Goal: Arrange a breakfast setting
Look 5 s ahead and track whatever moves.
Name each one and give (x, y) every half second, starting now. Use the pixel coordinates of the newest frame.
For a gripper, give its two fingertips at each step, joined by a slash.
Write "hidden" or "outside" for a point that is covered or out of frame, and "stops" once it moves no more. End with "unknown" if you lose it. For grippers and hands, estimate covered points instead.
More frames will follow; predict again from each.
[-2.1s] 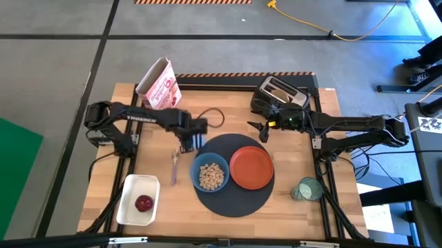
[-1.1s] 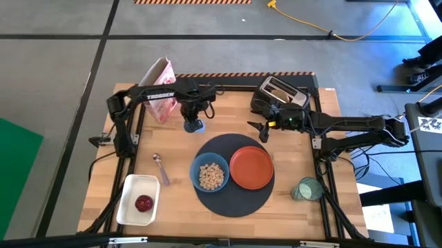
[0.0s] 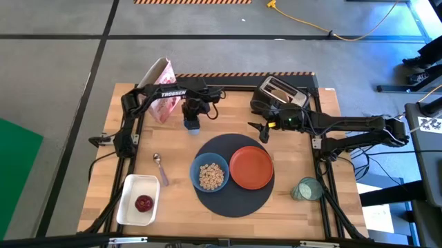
robot's left gripper: (185, 119)/(186, 122) (188, 108)/(189, 115) (198, 96)/(201, 104) (213, 125)/(214, 135) (215, 139)/(217, 148) (215, 132)/(217, 141) (216, 120)/(218, 129) (216, 119)/(219, 127) (216, 119)/(219, 127) (216, 119)/(218, 127) (217, 111)/(220, 120)
robot's right gripper: (248, 122)/(251, 113) (248, 122)/(251, 113) (252, 111)/(258, 101) (274, 92)/(281, 85) (278, 94)/(285, 87) (281, 98)/(287, 92) (280, 96)/(283, 93) (278, 94)/(283, 89) (279, 95)/(285, 89) (278, 94)/(281, 92) (278, 86)/(279, 85)

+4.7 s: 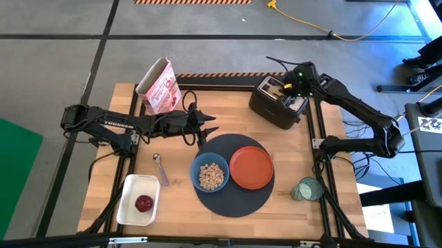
bagel half: hidden (271, 87) (260, 102) (249, 116) (244, 123) (244, 138) (246, 153) (246, 161) (247, 166) stops
robot's left gripper: (216, 119)/(219, 127) (220, 107)/(223, 116) (232, 106)/(234, 120) (238, 111)/(239, 126) (239, 120)/(239, 125) (236, 134)/(236, 136) (241, 151)/(240, 153) (242, 161)/(242, 163) (241, 148)/(241, 157) (205, 128)/(207, 137) (185, 121)/(188, 129)
robot's right gripper: (280, 90)/(280, 90) (278, 82)/(278, 82) (262, 101)/(262, 100) (253, 111)/(253, 110) (248, 116)/(247, 113) (247, 108)/(250, 96) stops

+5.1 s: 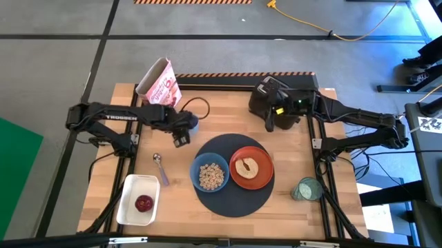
dark red apple: (144, 203) (144, 203) (144, 203) (144, 203) (144, 203) (144, 203) (146, 204) (145, 203) (144, 199) (155, 185) (183, 158)
robot's left gripper: (179, 124)/(182, 131) (159, 154)/(163, 162) (144, 194)/(144, 200) (139, 202)/(139, 208) (142, 199)/(142, 205) (141, 200)/(141, 203) (144, 202)/(144, 204) (145, 201)/(145, 205) (142, 204)/(141, 204) (143, 188)/(143, 188) (177, 159)/(177, 159)
robot's right gripper: (249, 110)/(252, 99) (250, 116)/(253, 105) (248, 115)/(250, 104) (247, 114)/(249, 104) (247, 114)/(249, 104) (247, 115)/(249, 104) (247, 115)/(249, 104) (247, 115)/(249, 104) (247, 115)/(249, 104) (241, 120)/(243, 110) (236, 156)/(234, 144)

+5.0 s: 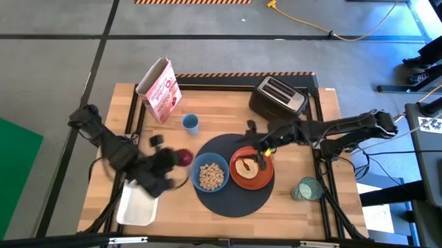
dark red apple: (183, 158) (217, 135) (233, 127) (233, 128) (234, 128) (234, 128) (239, 132) (249, 141) (256, 150) (258, 152) (257, 154)
robot's left gripper: (177, 159)/(177, 159) (211, 135)/(212, 136) (227, 127)/(227, 128) (229, 125)/(229, 125) (230, 128)/(230, 129) (230, 128)/(230, 129) (221, 120)/(222, 126) (213, 130)/(215, 137) stops
robot's right gripper: (236, 156)/(234, 144) (231, 148)/(232, 129) (228, 137)/(232, 119) (227, 135)/(230, 117) (227, 137)/(230, 119) (228, 135)/(231, 119) (232, 138)/(235, 124) (245, 147)/(246, 135) (254, 155)/(254, 144) (256, 159)/(255, 147) (256, 161)/(255, 146)

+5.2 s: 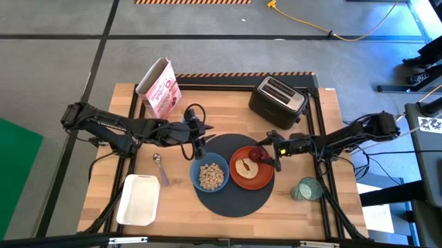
robot's left gripper: (214, 128)/(216, 134) (211, 129)/(213, 135) (199, 125)/(202, 130) (195, 121)/(198, 126) (203, 124)/(206, 130) (194, 141)/(196, 148) (167, 149)/(172, 153) (157, 163)/(163, 165) (158, 168)/(164, 168) stops
robot's right gripper: (255, 160)/(255, 145) (257, 154)/(258, 139) (252, 143)/(254, 126) (248, 141)/(253, 125) (257, 136)/(264, 121) (267, 148)/(275, 132) (264, 147)/(274, 131) (266, 142)/(278, 128) stops

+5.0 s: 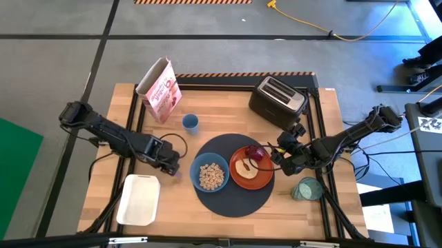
spoon with purple handle: (168, 166) (168, 166) (168, 166) (164, 167) (163, 168) hidden hidden hidden (192, 152) (215, 138) (218, 143)
white rectangular tray: (138, 200) (138, 200) (138, 200) (138, 200) (138, 201) (138, 204) (138, 208) stops
robot's left gripper: (161, 167)/(166, 169) (170, 157)/(171, 163) (168, 159)/(167, 165) (162, 158)/(161, 164) (157, 162)/(163, 165) (156, 163)/(161, 166) (161, 163)/(161, 163) (172, 157)/(172, 157) (195, 152)/(195, 152) (218, 139)/(218, 139) (226, 141)/(226, 141)

